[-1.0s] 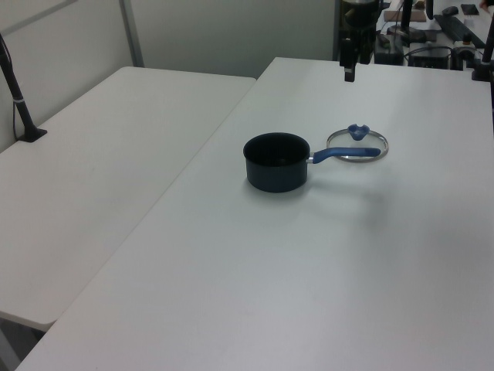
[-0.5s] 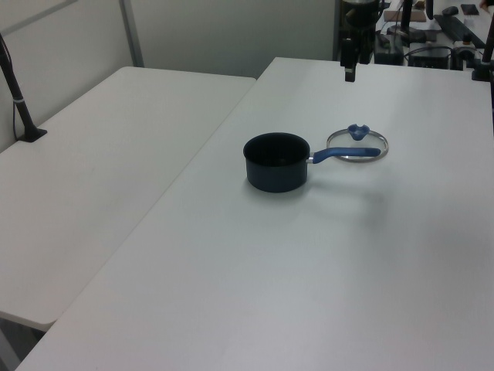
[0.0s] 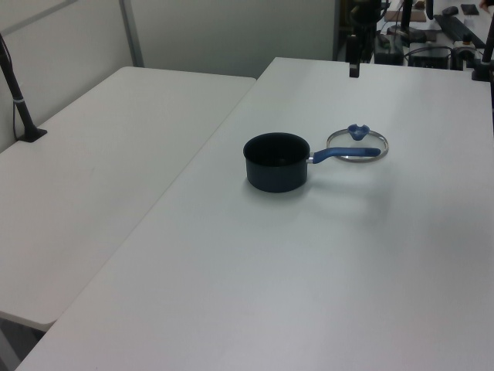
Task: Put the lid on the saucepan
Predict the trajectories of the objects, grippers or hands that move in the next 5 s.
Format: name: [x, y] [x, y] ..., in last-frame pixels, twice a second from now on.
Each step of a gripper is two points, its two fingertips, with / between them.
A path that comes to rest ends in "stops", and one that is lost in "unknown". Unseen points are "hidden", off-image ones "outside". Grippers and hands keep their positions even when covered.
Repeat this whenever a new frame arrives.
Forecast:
glass lid with blue knob: [357, 144] [357, 144] [357, 144] [357, 144] [357, 144] [357, 144] [355, 142] [333, 116] [302, 110] [280, 129] [281, 139]
gripper: [363, 61]/[351, 77] [379, 46]/[371, 61] [390, 56]/[387, 70] [379, 91]/[379, 106] [363, 115]/[361, 130] [359, 125]/[356, 137] [357, 128]/[354, 138] [340, 98]/[335, 106] [307, 95]/[299, 103] [286, 113]/[277, 120] [287, 124]/[278, 132]

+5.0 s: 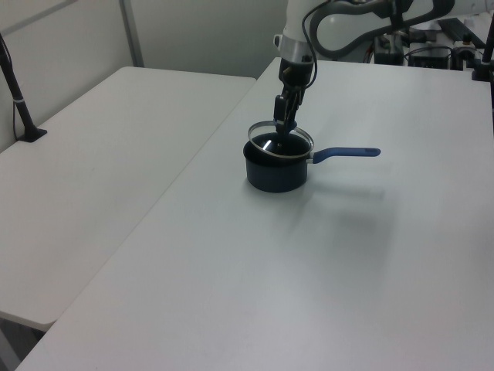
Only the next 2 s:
gripper: [286, 123]/[278, 131] [289, 122]/[277, 133] [288, 117]/[275, 130] [314, 84]/[301, 99] [350, 67]/[337, 83]

